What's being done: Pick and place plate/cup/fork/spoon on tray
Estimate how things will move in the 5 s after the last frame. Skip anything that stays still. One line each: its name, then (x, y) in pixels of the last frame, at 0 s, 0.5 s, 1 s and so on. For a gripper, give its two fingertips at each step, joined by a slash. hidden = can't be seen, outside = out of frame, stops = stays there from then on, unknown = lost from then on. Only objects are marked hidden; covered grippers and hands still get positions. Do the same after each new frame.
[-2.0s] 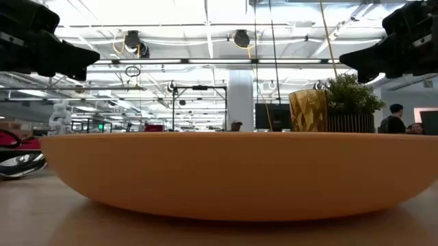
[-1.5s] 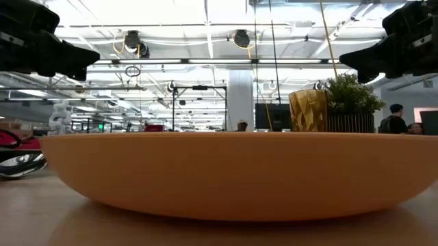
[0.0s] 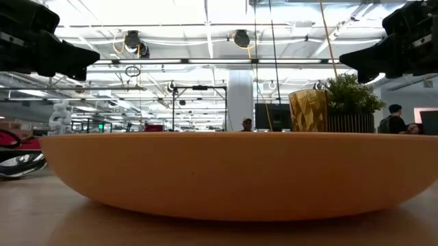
robot's left gripper: (98, 58)/(96, 57) (98, 58)/(96, 57) (98, 58)/(96, 57) (98, 58)/(96, 57) (99, 45)/(97, 45) outside outside outside outside outside outside
robot's right gripper: (341, 75)/(341, 75) (341, 75)/(341, 75) (341, 75)/(341, 75) (341, 75)/(341, 75) (341, 75)/(341, 75) (341, 75)/(341, 75) (341, 74)/(341, 74) (341, 72)/(341, 72) (341, 72)/(341, 72) (340, 60)/(340, 60) (337, 46)/(337, 46)

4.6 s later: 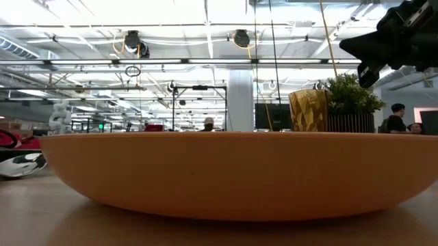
amber faceted cup: (309, 127) (309, 127) (309, 127) (309, 127) (309, 127) (309, 127) (309, 127) (310, 127) (308, 121) (291, 96) (259, 66)
robot's left gripper: outside outside outside (199, 0)/outside (195, 6)/(195, 5) (195, 7)/(195, 5) (195, 5)/(195, 4) outside outside (194, 6)/(195, 5) (194, 10)/(195, 9)
robot's right gripper: (340, 60)/(340, 60) (337, 33)/(337, 33) outside outside (288, 20)/(288, 21) (297, 57)/(296, 61) (303, 77)/(299, 81) (318, 103)/(313, 105) (318, 107)/(318, 107) (293, 74)/(293, 74) (264, 45)/(264, 45)

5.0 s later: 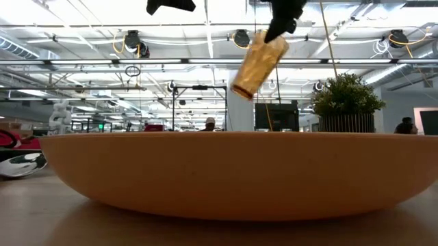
amber faceted cup: (259, 66) (224, 35) (212, 22) (202, 13) (202, 45) (211, 96) (219, 118) (221, 121) (222, 125) (218, 127) (214, 128)
robot's left gripper: (194, 10)/(195, 9) (193, 6)/(195, 0) outside outside outside outside (160, 8)/outside (167, 19)/(173, 9) (170, 16)/(177, 5) stops
robot's right gripper: (264, 45)/(264, 45) (236, 16)/(236, 16) outside outside (208, 29)/(208, 29) (213, 78)/(213, 78) (219, 104)/(219, 104) (222, 108)/(222, 108) (224, 117)/(224, 117) (221, 116)/(222, 116) (213, 109)/(216, 109)

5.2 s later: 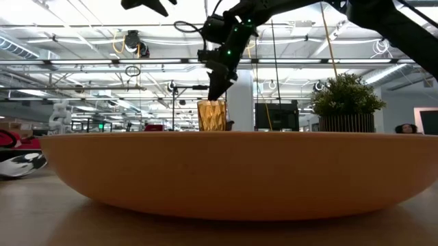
orange plate: (246, 174) (246, 174) (246, 174) (246, 174) (242, 161) (231, 115) (246, 153) (249, 171) stops
robot's left gripper: (167, 17)/(175, 6) (141, 34)/(150, 23) (115, 62)/(131, 50) (119, 78)/(142, 65) (109, 148)/(143, 140) (108, 150)/(143, 142) (108, 136)/(141, 128) (98, 146)/(128, 140) (107, 165)/(133, 157) (121, 161)/(130, 159) (133, 158)/(134, 158)
robot's right gripper: (211, 103)/(216, 103) (215, 62)/(222, 65) (241, 23)/(248, 30) (259, 6)/(264, 14) (267, 6)/(271, 13) (267, 6)/(271, 13) (264, 3)/(268, 11) (259, 6)/(263, 13) stops

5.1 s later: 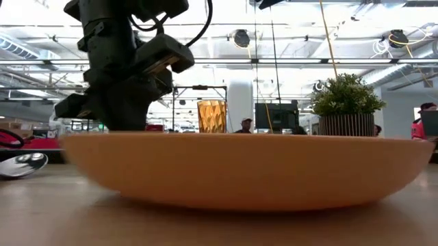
orange plate: (246, 169) (213, 78) (185, 100) (162, 118) (150, 127) (144, 136) (152, 137) (153, 140) (154, 146) stops
robot's left gripper: (136, 153)/(137, 152) (142, 95)/(143, 95) (121, 98)/(122, 98) (122, 104)/(122, 104) (107, 117)/(108, 117) (109, 127)/(109, 127) (111, 127)/(112, 127) (113, 134)/(113, 134) (110, 134)/(112, 134) (106, 134)/(109, 134) (99, 143)/(102, 143)

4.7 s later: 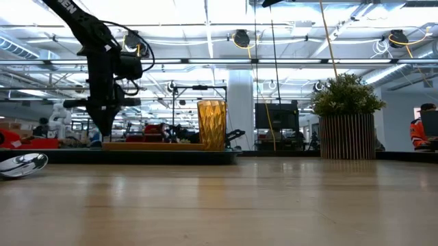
robot's left gripper: (105, 136)/(107, 136) (100, 143)/(104, 143) (103, 143)/(118, 141) (106, 129)/(117, 127) (124, 99)/(131, 95) (129, 94)/(134, 90) (129, 94)/(135, 90) (130, 92)/(135, 87) stops
robot's right gripper: (260, 1)/(264, 10) (260, 1)/(264, 10) outside/(263, 9) (262, 2)/(268, 12) (280, 6)/(296, 19) outside/(370, 2) outside outside outside outside outside

